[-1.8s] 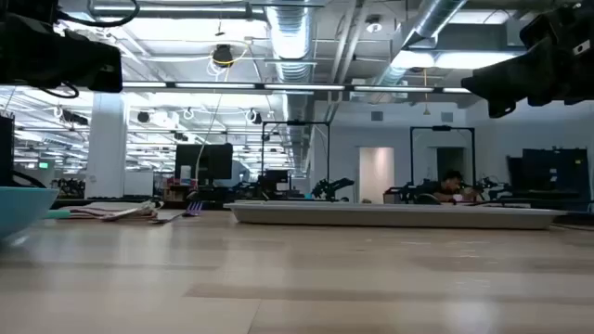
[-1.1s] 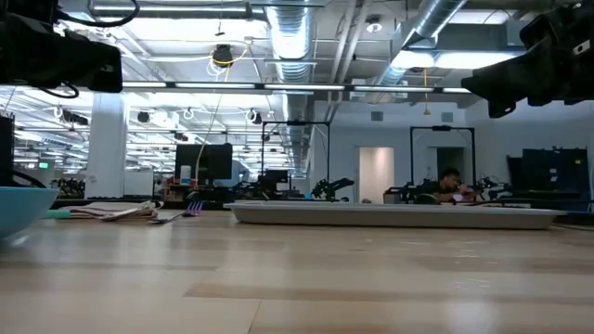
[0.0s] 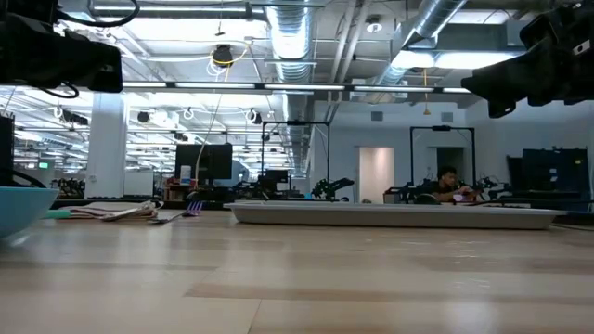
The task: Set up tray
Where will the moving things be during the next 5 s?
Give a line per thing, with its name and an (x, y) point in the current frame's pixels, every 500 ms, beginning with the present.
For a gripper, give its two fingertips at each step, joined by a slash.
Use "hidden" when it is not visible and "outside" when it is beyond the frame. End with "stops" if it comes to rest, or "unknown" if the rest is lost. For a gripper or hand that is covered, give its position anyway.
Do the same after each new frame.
robot's left gripper: (106, 54)/(96, 51) (106, 54)/(96, 51) (106, 54)/(96, 51) (106, 53)/(96, 51) (123, 59)/(115, 57) (114, 47)/(105, 42) (142, 53)/(137, 48) (154, 60)/(152, 57) stops
robot's right gripper: (472, 76)/(462, 85) (472, 76)/(462, 84) (472, 76)/(462, 84) (472, 76)/(462, 84) (472, 76)/(462, 84) (472, 76)/(462, 84) (464, 74)/(457, 85) (457, 71)/(452, 79) (449, 101)/(452, 107) outside outside

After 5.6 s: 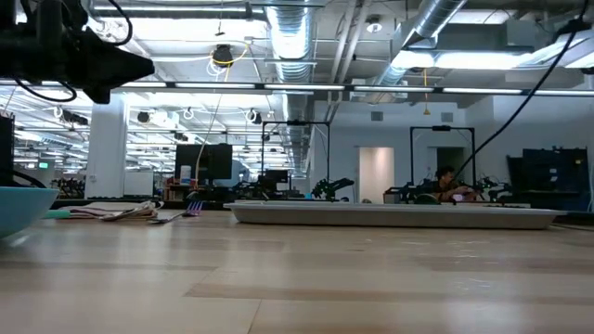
pink mug: hidden hidden hidden hidden hidden hidden hidden (462, 122) (428, 148) (429, 172) (431, 179)
robot's left gripper: (154, 68)/(153, 65) (153, 73)/(152, 68) (154, 74)/(152, 70) (153, 76)/(152, 72) (153, 79)/(152, 75) (153, 79)/(152, 75) (153, 79)/(152, 75) (153, 79)/(152, 75) (153, 81)/(152, 76) (154, 82)/(153, 79) (155, 85)/(155, 81)
robot's right gripper: outside outside outside outside outside outside outside (464, 120)/(464, 120) (439, 135)/(440, 135) (446, 159)/(446, 158) (447, 169)/(448, 169)

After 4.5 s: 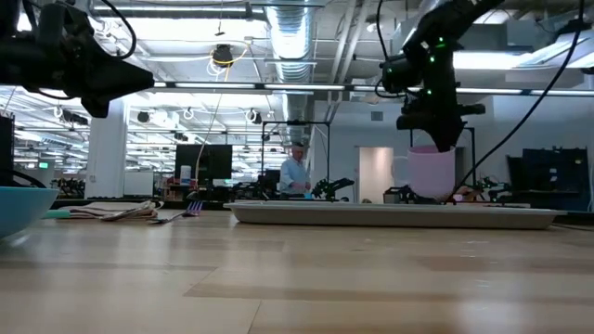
pink mug: (429, 172) (431, 179) (436, 187) (441, 191) stops
robot's left gripper: (154, 82)/(153, 79) (155, 85)/(155, 81) (155, 85)/(155, 81) (155, 85)/(155, 81) (155, 85)/(155, 81) (155, 85)/(155, 81) (155, 86)/(155, 83) (153, 80)/(151, 75) (127, 34)/(119, 27) outside (177, 53)/(171, 50)
robot's right gripper: (446, 159)/(446, 158) (447, 169)/(448, 169) (447, 170)/(450, 169) (457, 182)/(461, 181) (455, 184)/(460, 183) (451, 154)/(455, 153) (454, 111)/(457, 111) (427, 45)/(427, 49) (434, 66)/(430, 75) (425, 12)/(419, 20) outside

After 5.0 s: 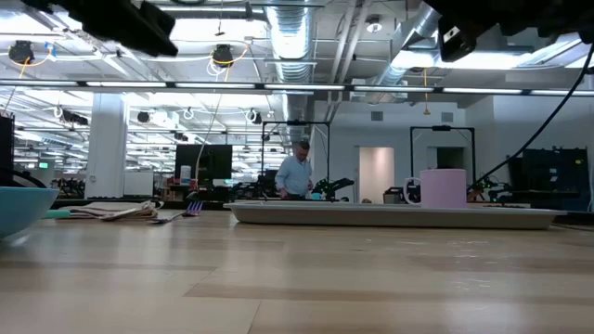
teal plate: (19, 210) (19, 210) (19, 210) (19, 210) (19, 210) (19, 210) (35, 196) (143, 185) (272, 175) (376, 170) (375, 181)
robot's left gripper: (177, 53)/(171, 50) (119, 105)/(107, 101) (65, 150)/(49, 147) (80, 156)/(61, 152) (60, 177)/(7, 167) (42, 218)/(3, 216) (23, 212)/(20, 212) (237, 70)/(237, 70) (305, 108)/(305, 107) (336, 170)/(336, 169) (340, 169)/(342, 169)
robot's right gripper: outside (413, 4)/(408, 9) (410, 7)/(405, 12) (406, 11)/(401, 16) (407, 11)/(403, 16) (408, 16)/(403, 20) (408, 17)/(403, 21) outside outside outside outside

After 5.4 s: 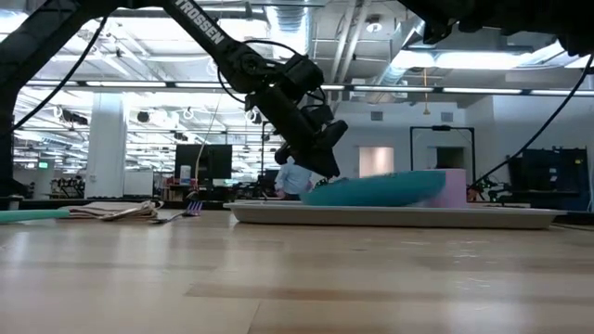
teal plate: (375, 190) (385, 199) (385, 201) (384, 202) (384, 203) (384, 203) (384, 203) (396, 204) (403, 204) (407, 204) (411, 204)
robot's left gripper: (335, 175)/(340, 174) (333, 148)/(336, 147) (288, 81)/(289, 80) (260, 138)/(260, 138) (289, 176)/(289, 176) (311, 193)/(311, 193) (302, 197)/(302, 197) (321, 212)/(321, 212) (330, 212)/(330, 212) (333, 212)/(333, 212) (287, 137)/(287, 137)
robot's right gripper: outside outside outside outside outside outside outside outside/(385, 0) outside/(385, 2) outside/(385, 2) (378, 20)/(378, 22)

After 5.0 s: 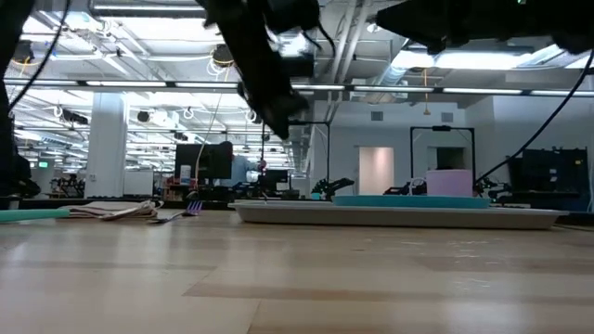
robot's left gripper: (287, 137)/(287, 137) (229, 63)/(229, 63) (223, 69)/(223, 72) (228, 71)/(228, 75) stops
robot's right gripper: (378, 20)/(378, 22) (433, 42)/(431, 46) outside outside outside outside outside outside outside outside outside

